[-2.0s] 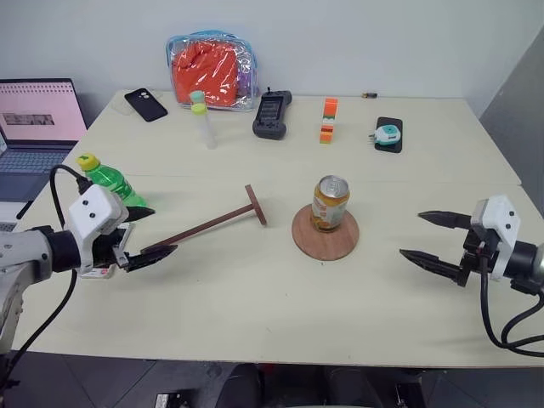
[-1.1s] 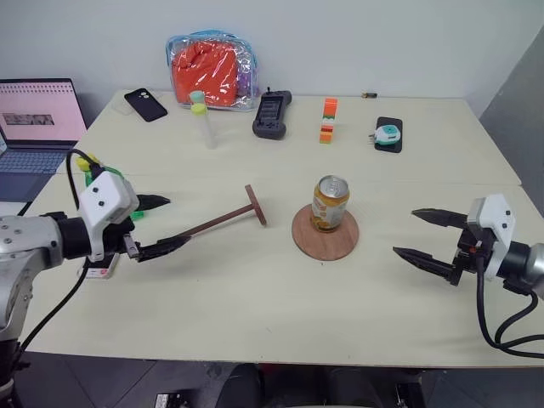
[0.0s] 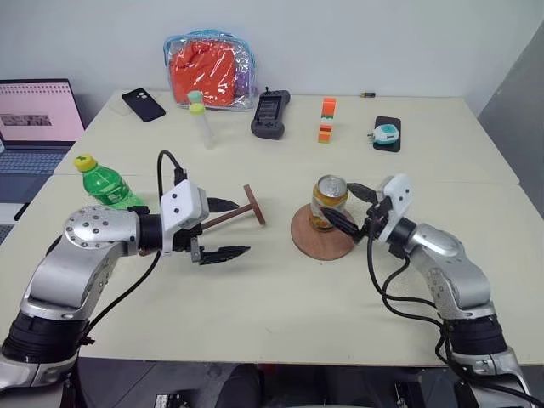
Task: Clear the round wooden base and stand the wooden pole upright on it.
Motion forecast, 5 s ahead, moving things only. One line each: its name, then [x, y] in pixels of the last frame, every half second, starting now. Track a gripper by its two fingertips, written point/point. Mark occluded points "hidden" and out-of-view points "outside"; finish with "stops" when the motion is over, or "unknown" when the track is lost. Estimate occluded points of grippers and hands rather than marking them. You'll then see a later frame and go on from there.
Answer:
orange drink can: [329, 204] [325, 204] [321, 206] [398, 189] [473, 210] [477, 214] [478, 215] [481, 217] stops
wooden pole with disc top: [215, 222] [215, 222] [215, 222] [215, 222] [215, 222] [215, 222] [215, 222] [215, 222] [215, 222] [218, 221] [232, 210]
left gripper: [240, 207]/[251, 247] [243, 208]/[253, 249] [255, 210]/[265, 251] [300, 194]/[311, 237] [357, 195]/[368, 238] [352, 192]/[363, 236] [314, 173]/[327, 215] [264, 186]/[273, 224] [234, 206]/[240, 239] [234, 210]/[239, 233] [244, 205]/[249, 216]
right gripper: [345, 184]/[320, 208] [333, 190]/[307, 212] [328, 196]/[303, 217] [403, 183]/[372, 196] [477, 201]/[446, 206] [497, 183]/[459, 186] [513, 130]/[476, 136] [402, 192]/[380, 224] [335, 229]/[322, 275] [332, 231]/[320, 277] [340, 232]/[327, 277]

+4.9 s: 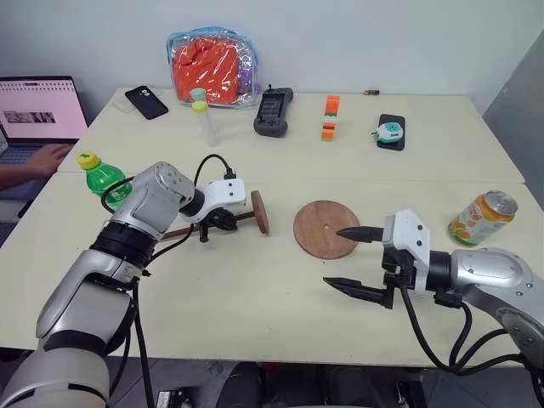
wooden pole with disc top: [221, 221] [276, 167] [327, 121] [341, 145] [347, 154] [349, 155] [348, 156] stops
left gripper: [233, 216]/[237, 228] [288, 163]/[294, 171] [341, 115]/[349, 121] [353, 138]/[360, 144] [360, 147]/[366, 153] [362, 148]/[369, 154] [360, 149]/[367, 154] stops
right gripper: [336, 232]/[323, 278] [359, 230]/[341, 272] [381, 229]/[357, 265] [377, 228]/[348, 258] [373, 229]/[345, 259] [376, 234]/[347, 263] [375, 234]/[346, 263] [371, 229]/[343, 260] [371, 231]/[343, 261] [375, 231]/[346, 261] [376, 233]/[347, 263]

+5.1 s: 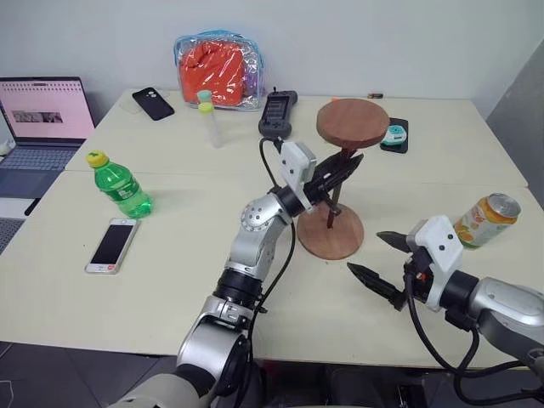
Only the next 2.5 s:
wooden pole with disc top: [344, 156] [343, 163] [343, 165] [342, 166] [345, 166] [351, 167]
left gripper: [356, 150]/[364, 154] [354, 158]/[362, 162] [354, 160]/[363, 164] [350, 166]/[359, 172] [344, 180]/[356, 194] [341, 192]/[356, 212]

